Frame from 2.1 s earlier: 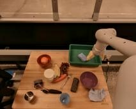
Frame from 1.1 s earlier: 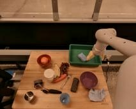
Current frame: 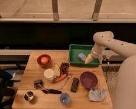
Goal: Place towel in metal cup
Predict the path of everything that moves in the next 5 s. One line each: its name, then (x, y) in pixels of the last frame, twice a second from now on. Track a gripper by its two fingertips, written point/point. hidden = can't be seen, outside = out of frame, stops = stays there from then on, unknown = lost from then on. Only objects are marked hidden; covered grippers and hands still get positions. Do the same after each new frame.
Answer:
light blue towel: (97, 95) (97, 95) (97, 95) (97, 95) (97, 95) (97, 95) (97, 95) (97, 95) (98, 96) (99, 96) (100, 93)
purple bowl: (89, 80) (89, 80) (89, 80) (89, 80) (89, 80) (89, 80) (89, 80) (89, 80) (88, 78) (87, 77) (86, 76)
robot's right gripper: (87, 63)/(101, 62) (87, 67)/(100, 66) (89, 73)/(104, 73) (93, 81)/(108, 83) (93, 82)/(108, 84) (93, 84)/(108, 85) (94, 88)/(109, 90) (92, 93)/(107, 94) (92, 95)/(106, 97) (96, 96)/(102, 97) (99, 93)/(100, 93)

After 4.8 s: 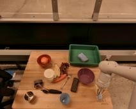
light blue towel: (100, 96) (98, 88) (90, 79) (80, 76) (79, 76) (70, 77) (53, 83) (43, 88) (39, 89) (36, 91) (34, 94)
robot's right gripper: (99, 95)/(100, 95) (100, 86)/(101, 86) (89, 77)/(90, 77) (78, 74)/(79, 74) (78, 74)/(79, 74) (70, 75)/(71, 75) (53, 80)/(53, 80) (39, 87)/(40, 86) (39, 88)/(39, 87) (30, 91)/(32, 87) (24, 100)/(32, 87)

